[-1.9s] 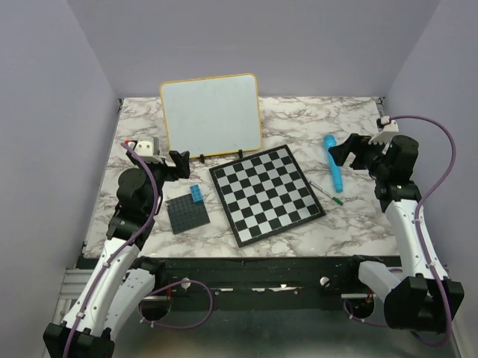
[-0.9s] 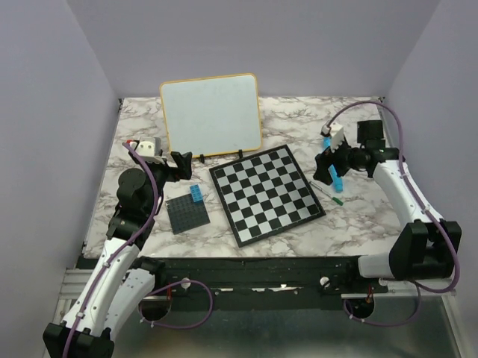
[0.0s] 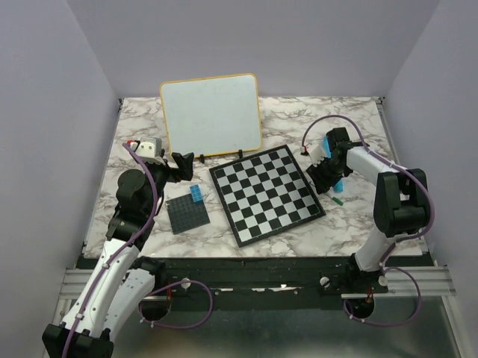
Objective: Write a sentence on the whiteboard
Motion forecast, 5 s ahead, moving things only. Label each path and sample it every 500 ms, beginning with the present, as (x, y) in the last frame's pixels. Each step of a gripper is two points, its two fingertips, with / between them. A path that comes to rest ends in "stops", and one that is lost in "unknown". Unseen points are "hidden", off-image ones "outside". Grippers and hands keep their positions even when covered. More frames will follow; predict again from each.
white marker pen: (323, 191) (324, 188) (324, 184) (318, 169) (303, 176) (294, 177) (294, 170) (276, 182) (284, 200) (285, 201) (282, 197)
green marker cap: (338, 201) (337, 199) (336, 196) (327, 184) (308, 192) (297, 197) hidden hidden hidden hidden hidden
robot's left gripper: (167, 148)/(192, 152) (168, 148)/(193, 152) (169, 149)/(195, 153) (209, 150)/(227, 160) (285, 188)/(297, 194) (291, 187)/(300, 190) (295, 189)/(296, 190) (267, 195)/(268, 196) (267, 214)/(267, 215) stops
robot's right gripper: (318, 192)/(325, 185) (320, 192)/(324, 188) (323, 190)/(323, 189) (316, 167)/(317, 166) (291, 175)/(291, 175) (291, 171)/(291, 170) (294, 169)/(294, 169) (298, 192)/(299, 176) (289, 214)/(283, 196) (281, 212)/(277, 203) (276, 204)/(276, 202)

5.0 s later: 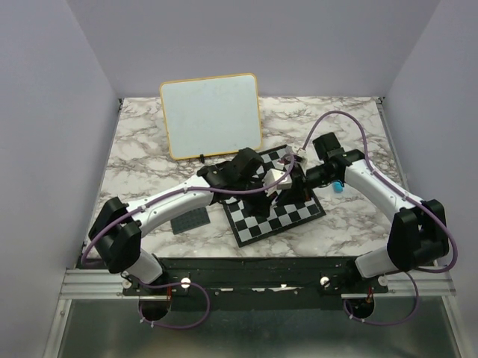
white marker pen: (282, 197) (278, 192) (281, 185) (282, 183) (282, 183) (284, 181) (285, 178) stops
green marker cap: hidden (262, 204) (264, 195) (265, 193) (266, 192) hidden hidden hidden hidden hidden (165, 182)
robot's left gripper: (269, 213)/(270, 215) (245, 189)/(257, 207) (251, 188)/(263, 201) (264, 189)/(270, 199) (268, 197)/(268, 197) (254, 202)/(254, 202) (230, 210)/(230, 210) (202, 193)/(202, 193) (167, 172)/(167, 172) (161, 181)/(164, 179) (158, 179)/(169, 172)
robot's right gripper: (277, 204)/(276, 202) (274, 194)/(274, 193) (276, 186)/(276, 185) (276, 184)/(276, 184) (276, 185)/(276, 184) (283, 179)/(283, 179) (287, 175)/(288, 174) stops

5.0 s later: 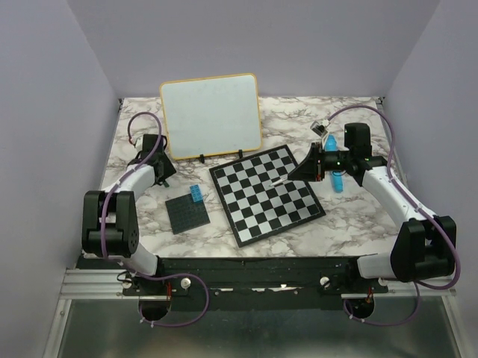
yellow-framed whiteboard: (212, 116) (212, 116) (212, 116) (212, 116) (213, 116) (215, 115) (212, 102) (223, 103) (256, 137) (261, 166) (262, 176)
white marker pen: (286, 178) (287, 181) (288, 182) (288, 182) (288, 182) (288, 182) (288, 182) (292, 178) (298, 175) (301, 174) (296, 177)
robot's left gripper: (158, 178)/(169, 171) (153, 134)/(168, 127) (158, 121)/(170, 118) (168, 121)/(173, 119) (176, 107)/(177, 107) (179, 105)/(179, 105) (175, 93)/(175, 93) (178, 89)/(178, 89) (221, 129)/(221, 129) (227, 161)/(227, 161) (228, 172)/(228, 172)
robot's right gripper: (288, 176)/(288, 175) (289, 179)/(289, 178) (289, 180)/(289, 179) (288, 180)/(288, 179) (288, 180)/(288, 179) (288, 180)/(288, 179) (288, 180)/(288, 179) (293, 176)/(293, 175) (302, 172)/(302, 170) stops

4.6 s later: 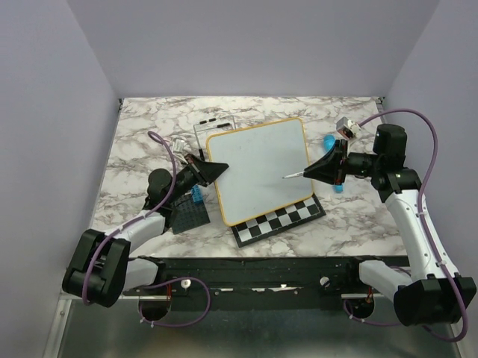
yellow-framed whiteboard: (261, 172) (262, 177) (263, 182) (264, 186) stops
white marker pen: (302, 174) (294, 178) (286, 182) (279, 186) (279, 188) (278, 189) (277, 188) (275, 185) (271, 183) (268, 181) (264, 180)
robot's left gripper: (227, 163)/(227, 163) (229, 174)/(229, 174) (231, 181)/(231, 181) (230, 183)/(230, 183) stops
robot's right gripper: (304, 172)/(305, 170) (302, 175)/(302, 173) (281, 186)/(281, 184) (280, 185)/(280, 183) (279, 188)/(279, 185) (278, 189)/(278, 186) (277, 187)/(278, 185) (277, 187)/(277, 184) (274, 184)/(274, 181) (267, 180)/(267, 177) (262, 179)/(263, 176)

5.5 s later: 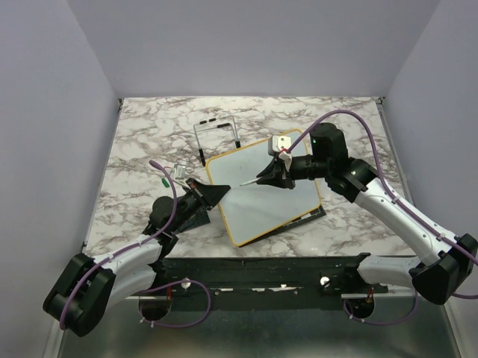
white marker pen: (258, 179) (260, 172) (258, 172) (251, 166) (246, 166) stops
robot's right gripper: (257, 180)/(257, 177) (259, 172)/(259, 169) (255, 173)/(255, 170) (247, 167)/(247, 164) (241, 168)/(242, 165) (241, 167)/(242, 164) (241, 169)/(242, 166) (246, 169)/(247, 166) stops

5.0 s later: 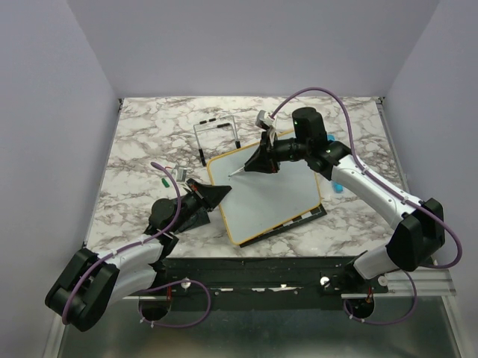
white marker pen: (245, 168) (249, 178) (249, 177) (247, 171) (246, 169) (248, 168) (252, 167) (252, 176) (249, 180) (261, 166) (258, 168)
robot's right gripper: (245, 167)/(246, 165) (249, 176)/(250, 174) (250, 176)/(251, 174) (247, 168)/(247, 166) (245, 168)/(246, 166) (247, 165)/(248, 163) (253, 164)/(254, 163) (255, 174)/(256, 172) (249, 178)/(250, 176) (260, 165)/(261, 163) (259, 167)/(259, 165)

